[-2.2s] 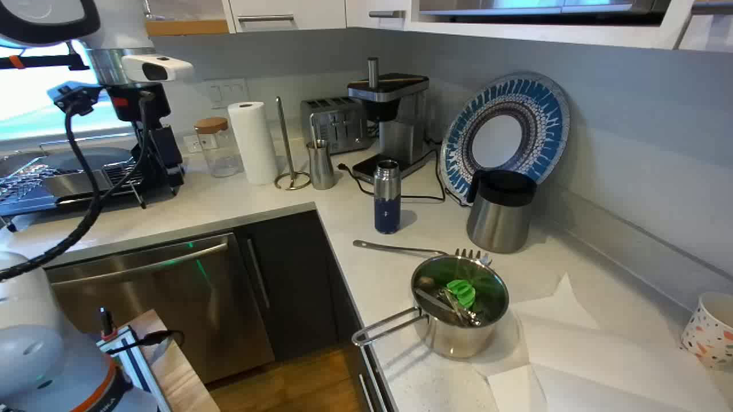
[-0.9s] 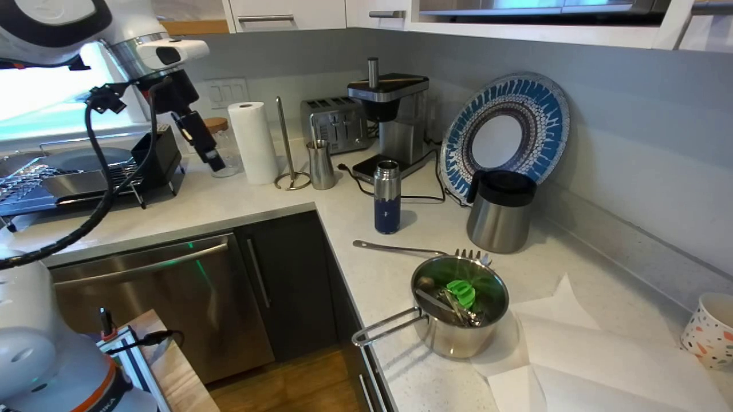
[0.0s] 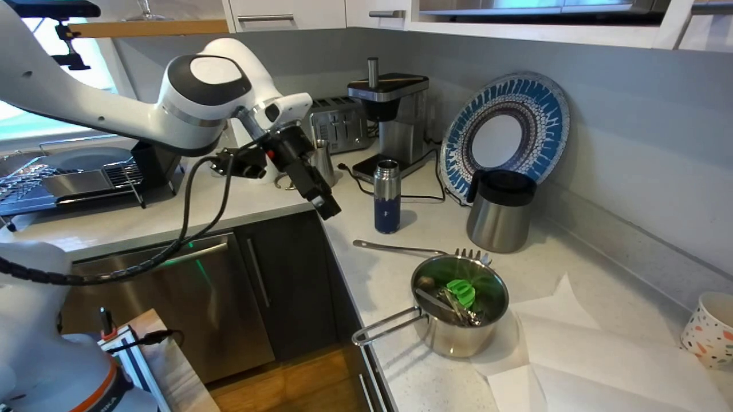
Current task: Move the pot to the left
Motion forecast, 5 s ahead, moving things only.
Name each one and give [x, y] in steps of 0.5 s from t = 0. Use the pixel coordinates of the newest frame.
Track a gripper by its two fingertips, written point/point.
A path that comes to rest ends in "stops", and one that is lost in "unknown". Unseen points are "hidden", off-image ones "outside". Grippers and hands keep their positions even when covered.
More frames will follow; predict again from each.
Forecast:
gripper: [332, 215]/[337, 213] [334, 234]/[344, 232] [335, 238]/[345, 239] [346, 268]/[354, 273] [371, 285]/[375, 289] [386, 301]/[385, 308] [397, 308]/[394, 318] [400, 307]/[396, 320] [418, 307]/[412, 329] [423, 312]/[415, 338] [415, 323]/[411, 336]

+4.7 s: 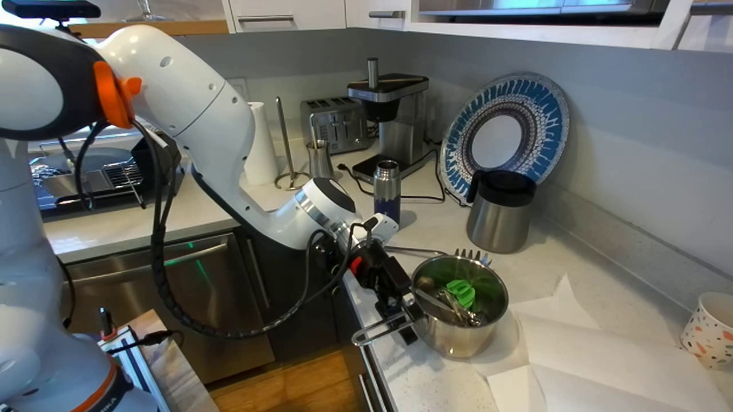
steel pot with handle: [455, 307] [455, 306] [455, 306] [455, 306] [455, 306] [455, 306] [456, 305] [447, 298] [433, 286] [420, 275] [394, 266]
gripper: [421, 317]/[415, 339] [411, 327]/[410, 334] [408, 328]/[407, 332] [410, 320]/[407, 333] [409, 316]/[406, 328] [405, 319]/[404, 323] [404, 322]/[403, 324] [396, 317]/[396, 319] [385, 307]/[385, 309] [373, 294]/[373, 297] [355, 285]/[355, 287]

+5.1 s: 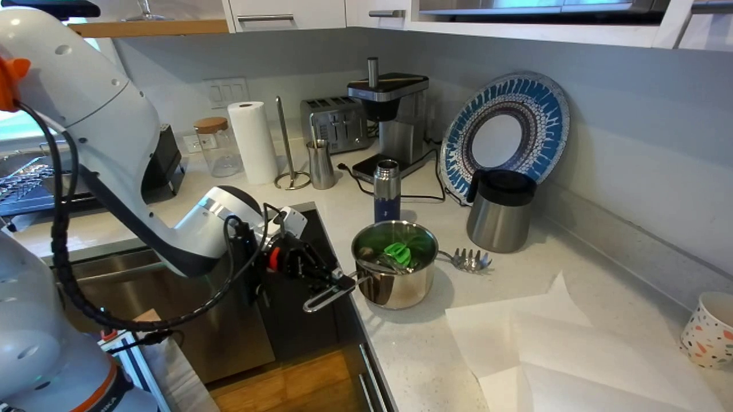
steel pot with handle: [389, 265] [382, 237] [379, 231] [382, 234] [384, 237] [383, 236] [383, 235] [384, 234] [385, 235] [389, 250] [389, 251]
gripper: [353, 284]/[353, 286] [368, 248]/[368, 251] [370, 244]/[369, 246] [369, 246]/[369, 248] [371, 252]/[371, 254] [372, 250]/[372, 252] [375, 253]/[375, 255] [373, 249]/[373, 251] [373, 250]/[373, 252] [368, 271]/[368, 273] [368, 272]/[367, 274]

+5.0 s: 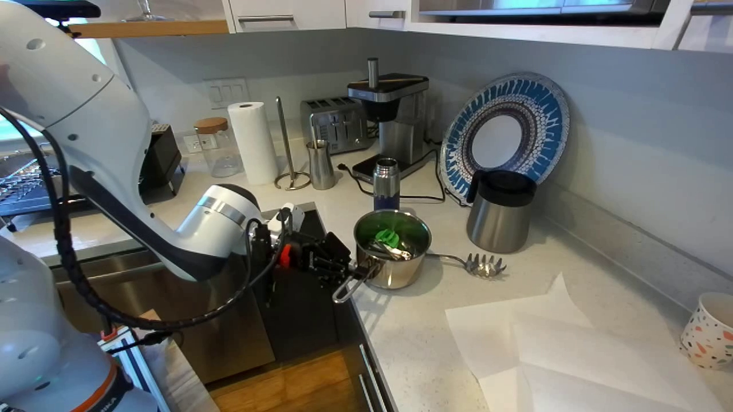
steel pot with handle: [389, 251] [380, 247] [357, 225] [336, 212] [317, 204] [307, 198] [304, 195] [301, 193] [299, 192] [293, 192] [287, 191]
gripper: [368, 272]/[367, 274] [349, 263]/[349, 266] [329, 235]/[330, 237] [314, 220]/[314, 222] [305, 208]/[306, 210] [302, 200]/[303, 201] [307, 201]/[308, 202] [309, 199]/[310, 200] [312, 198]/[312, 200] [306, 192]/[306, 194] [303, 191]/[303, 193]

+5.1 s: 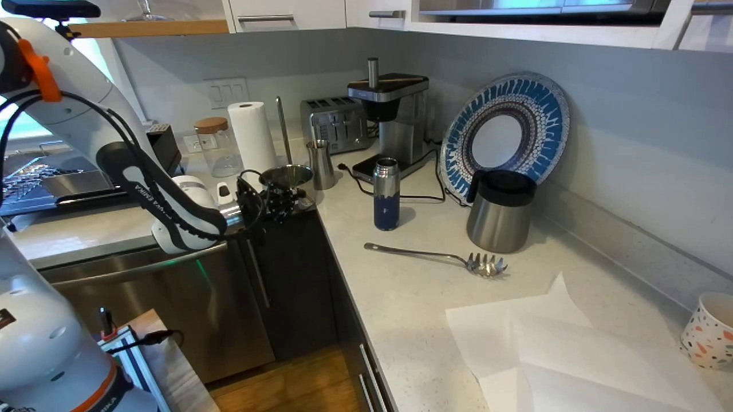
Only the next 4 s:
steel pot with handle: [286, 191] [261, 188] [229, 185] [220, 183] [211, 181] stops
gripper: [303, 192]/[303, 193] [278, 184]/[278, 186] [248, 180]/[249, 182] [236, 176]/[237, 177] [227, 172]/[228, 174] [221, 167]/[229, 183] [224, 165]/[235, 190] [248, 168]/[258, 194] [260, 169]/[267, 195]

